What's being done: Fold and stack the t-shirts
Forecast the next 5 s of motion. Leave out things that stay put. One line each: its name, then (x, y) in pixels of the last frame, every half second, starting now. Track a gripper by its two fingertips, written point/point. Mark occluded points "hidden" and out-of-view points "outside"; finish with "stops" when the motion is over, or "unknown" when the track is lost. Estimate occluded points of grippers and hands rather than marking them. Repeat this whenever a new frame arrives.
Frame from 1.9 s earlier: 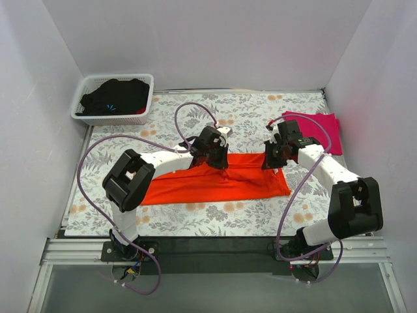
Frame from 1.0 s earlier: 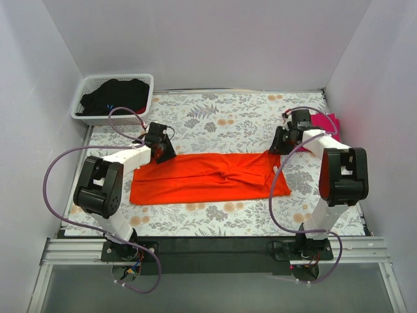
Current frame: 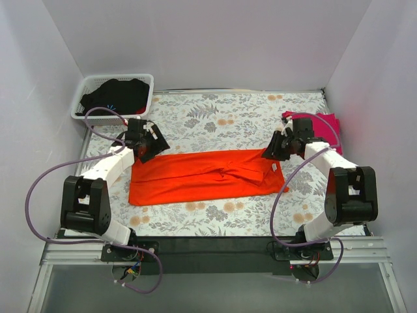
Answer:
robot's left gripper: (161, 157)/(166, 142) (160, 167)/(166, 154) (160, 161)/(166, 148) (159, 161)/(165, 147) (159, 160)/(165, 147) (158, 157)/(164, 142) (156, 163)/(163, 148) stops
robot's right gripper: (263, 155)/(266, 156) (265, 167)/(269, 169) (268, 164)/(271, 166) (271, 165)/(271, 165) (273, 168)/(273, 168) (274, 148)/(277, 150) (274, 154)/(277, 156) (273, 154)/(276, 155) (279, 155)/(279, 155) (276, 152)/(282, 155) (261, 183)/(266, 185)

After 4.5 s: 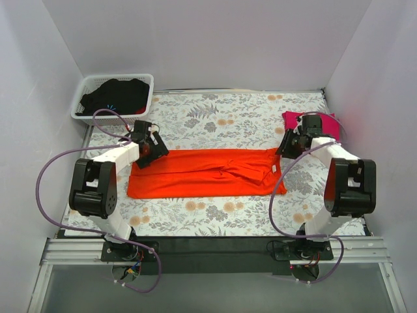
orange t-shirt: (206, 173) (206, 173) (204, 164) (205, 160) (207, 162) (210, 160) (221, 154) (226, 152) stops
robot's left gripper: (157, 165)/(163, 150) (158, 165)/(165, 150) (158, 167)/(163, 151) (171, 181)/(171, 164) (169, 180)/(171, 162) (157, 172)/(164, 155) (159, 179)/(166, 163) (171, 194)/(180, 179) (172, 200)/(182, 187) (172, 200)/(182, 186) (177, 202)/(186, 191)
robot's right gripper: (276, 152)/(282, 155) (261, 183)/(266, 185) (261, 176)/(266, 178) (260, 122)/(266, 123) (240, 143)/(247, 142) (223, 161)/(228, 161) (242, 142)/(246, 143) (229, 166)/(233, 166) (221, 212)/(226, 210) (211, 218)/(215, 216) (217, 215)/(222, 208)

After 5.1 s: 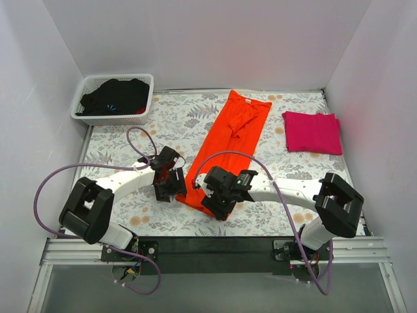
orange t-shirt: (225, 155) (225, 155) (225, 156) (224, 160) (227, 155) (229, 151) (230, 147) stops
robot's left gripper: (176, 202)/(185, 192) (177, 201)/(184, 194) (179, 199)/(181, 197) (177, 199)/(177, 199) (177, 175)/(177, 175) (199, 144)/(199, 144) (207, 138)/(207, 138) (207, 136)/(207, 136) (207, 137)/(207, 137) (203, 142)/(210, 131) (194, 144)/(200, 135)
robot's right gripper: (217, 217)/(222, 209) (220, 223)/(224, 214) (221, 219)/(221, 219) (217, 226)/(217, 226) (214, 211)/(214, 211) (233, 173)/(233, 173) (245, 162)/(245, 162) (246, 158)/(246, 158) (248, 156)/(248, 156) (246, 158)/(251, 152) (234, 152)/(237, 149)

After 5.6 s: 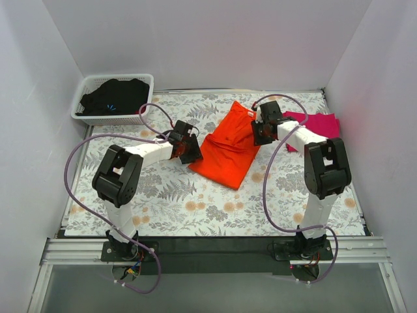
orange t-shirt: (231, 145) (222, 160) stops
robot's left gripper: (199, 162)/(203, 156) (196, 190)/(200, 183) (195, 191)/(199, 184) (194, 190)/(200, 180) (205, 170)/(208, 167) (212, 165)/(214, 163) (217, 149)/(220, 146) (206, 165)/(210, 161) (204, 183)/(205, 182) (197, 183)/(203, 176) (195, 197)/(199, 192)
robot's right gripper: (254, 144)/(257, 143) (225, 164)/(227, 163) (215, 174)/(216, 173) (230, 151)/(233, 151) (237, 159)/(239, 158) (240, 172)/(243, 172) (240, 186)/(242, 186) (232, 190)/(235, 190) (238, 204)/(239, 205) (243, 194)/(243, 194) (243, 194)/(244, 195)

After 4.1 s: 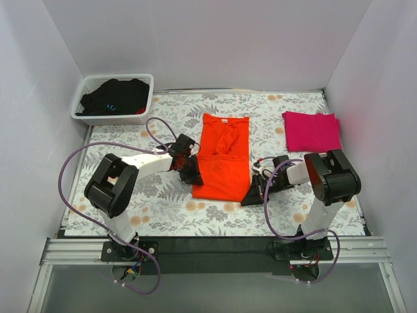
orange t-shirt: (223, 158) (222, 159) (222, 159) (223, 160) (223, 160) (223, 160) (223, 160) (223, 160) (222, 165) (220, 175) (218, 184)
robot's left gripper: (203, 183)/(205, 182) (198, 181)/(203, 175) (194, 197)/(198, 193) (191, 199)/(201, 188) (194, 201)/(202, 194) (198, 201)/(203, 197) (203, 199)/(204, 198) (204, 200)/(205, 199) (204, 199)/(204, 199) (196, 217)/(196, 217) (197, 209)/(197, 209)
robot's right gripper: (241, 203)/(242, 204) (242, 187)/(242, 188) (244, 197)/(246, 197) (252, 182)/(264, 182) (254, 189)/(272, 188) (248, 200)/(262, 199) (247, 198)/(257, 198) (247, 200)/(252, 200) (248, 200)/(248, 200) (247, 221)/(247, 221) (245, 207)/(245, 207)

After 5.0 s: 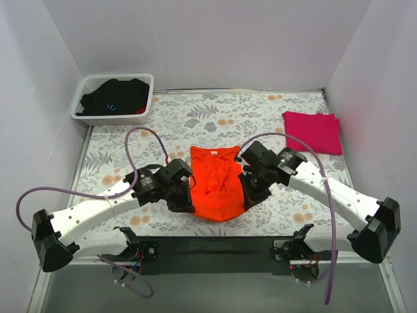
orange t-shirt: (218, 184) (218, 177) (218, 172) (217, 171) (217, 170) (216, 169) (216, 169) (215, 167) stops
robot's left gripper: (197, 209)/(197, 209) (194, 183)/(194, 182) (194, 165)/(194, 164) (195, 161)/(195, 160) (195, 159)/(196, 159) (191, 159)/(197, 153) (194, 149)/(198, 144) (197, 150)/(200, 147) (195, 151)/(200, 141) (198, 172)/(199, 171) (196, 172)/(198, 167)
robot's right gripper: (245, 207)/(245, 207) (245, 182)/(245, 182) (244, 165)/(244, 165) (244, 160)/(244, 160) (242, 157)/(242, 157) (242, 158)/(249, 156) (232, 151)/(239, 149) (229, 156)/(235, 155) (217, 152)/(220, 152) (208, 177)/(208, 177) (214, 175)/(215, 175)

